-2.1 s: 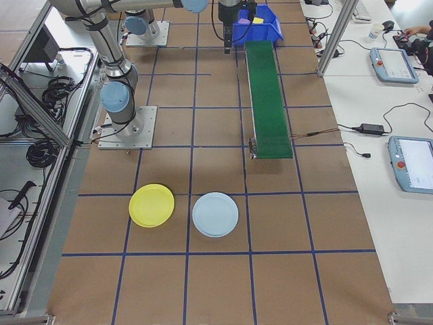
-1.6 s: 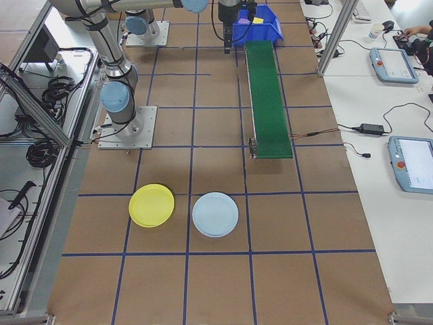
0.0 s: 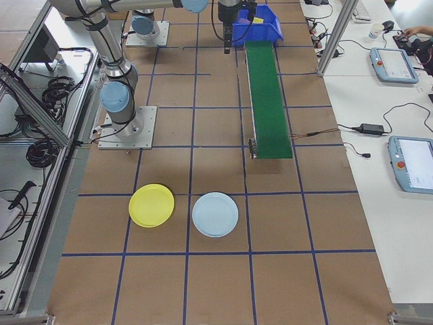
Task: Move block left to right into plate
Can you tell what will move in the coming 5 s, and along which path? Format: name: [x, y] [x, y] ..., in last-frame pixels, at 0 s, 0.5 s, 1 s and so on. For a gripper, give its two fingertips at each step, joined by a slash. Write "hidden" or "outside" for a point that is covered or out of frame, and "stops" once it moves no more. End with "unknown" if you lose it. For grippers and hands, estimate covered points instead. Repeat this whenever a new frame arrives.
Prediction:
yellow block: [258, 23] [258, 23] [258, 23] [258, 23] [258, 23] [258, 23] [259, 22] [262, 18] [261, 9] [261, 4] [259, 16]
robot's left gripper: [252, 1]/[253, 10] [259, 11]/[259, 20] [263, 17]/[261, 26] [263, 20]/[257, 28] [259, 24]/[253, 32] [258, 27]/[253, 34] [262, 27]/[260, 30] [267, 21]/[264, 25] [267, 8]/[265, 11] outside/[263, 1] [263, 10]/[261, 13]

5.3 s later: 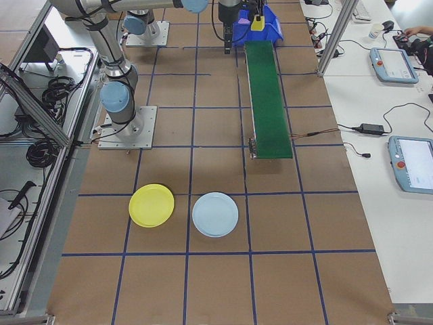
yellow block: [258, 23] [258, 28] [259, 34] [260, 38] [261, 42] [261, 46] [262, 50] [262, 53] [263, 57] [263, 61] [264, 65]
robot's left gripper: [262, 21]/[260, 24] [262, 32]/[259, 34] [263, 34]/[261, 37] [266, 30]/[261, 39] [266, 26]/[261, 35] [266, 10]/[262, 20] outside/[258, 3] [254, 4]/[248, 12] [252, 13]/[246, 20] [252, 19]/[245, 26] [249, 24]/[242, 30]

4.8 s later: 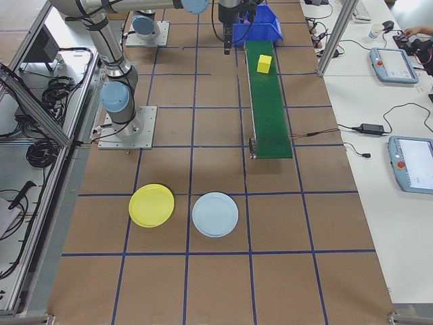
yellow block: [264, 64] [265, 68] [265, 72] [266, 77] [267, 81] [267, 86] [268, 91] [269, 97] [270, 102] [271, 107] [271, 113]
purple block: [244, 23] [244, 23] [244, 23] hidden hidden hidden hidden hidden hidden hidden [256, 58]
robot's left gripper: [251, 22]/[243, 28] [247, 27]/[240, 33] [246, 31]/[244, 34] [259, 6]/[257, 10] [262, 0]/[260, 4] [259, 27]/[257, 30] [257, 36]/[251, 44] [257, 18]/[250, 28] outside/[235, 9] outside/[231, 5] outside/[231, 3]
robot's right gripper: [224, 42]/[224, 55] [224, 41]/[224, 55] [224, 41]/[224, 55] [224, 41]/[224, 55] [228, 43]/[227, 57] [242, 70]/[240, 86] [266, 91]/[265, 108] [275, 99]/[273, 117] [279, 103]/[276, 122] stops

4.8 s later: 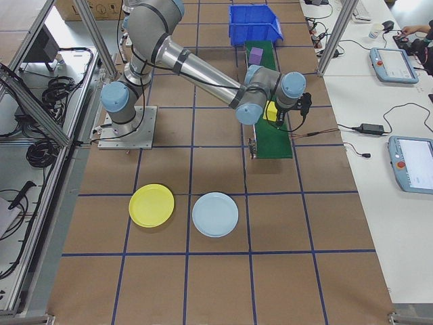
yellow block: [271, 111] [272, 118] [272, 124] [271, 130] [258, 142] [218, 168] [192, 181] [168, 194] [158, 198] stops
purple block: [256, 56] [257, 60] [257, 64] [258, 69] [258, 73] [259, 78] [260, 83] [260, 88] [261, 93] [261, 98] [262, 104]
robot's left gripper: outside/[231, 4] outside outside outside/[224, 1] outside/[226, 2] stops
robot's right gripper: [280, 105]/[276, 124] [278, 109]/[275, 125] [275, 125]/[274, 132] [273, 134]/[273, 139] [266, 140]/[266, 145] [219, 167]/[218, 173] [166, 196]/[163, 204] [154, 193]/[145, 215] [166, 181]/[159, 205] [221, 154]/[220, 177] [250, 133]/[250, 154]

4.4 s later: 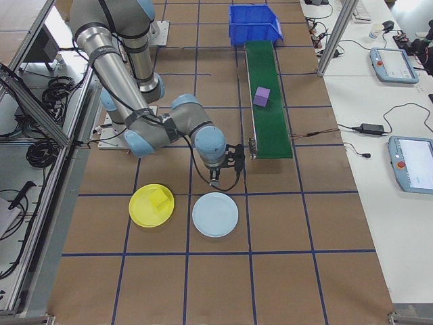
purple block: [261, 97] [262, 103] [263, 108] [263, 114] [264, 119] [265, 125] [256, 144] [246, 165] [236, 182] [226, 195] [216, 208]
robot's right gripper: [212, 158]/[210, 182] [246, 136]/[247, 158] [263, 125]/[262, 145] [269, 115]/[266, 134] [269, 112]/[266, 130] [270, 120]/[268, 133] [266, 135]/[265, 141] [254, 158]/[254, 165] [225, 193]/[226, 205] [212, 198]/[212, 222] [218, 193]/[218, 217]

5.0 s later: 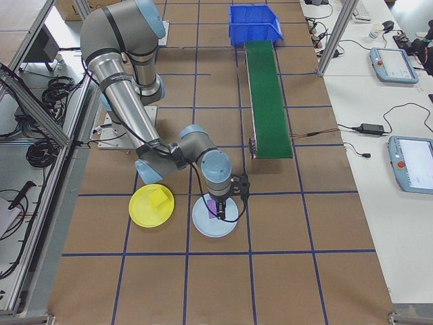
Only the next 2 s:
robot's right gripper: [217, 195]/[217, 218] [229, 141]/[230, 161] [229, 87]/[229, 103] [225, 45]/[225, 58] [225, 38]/[226, 51]

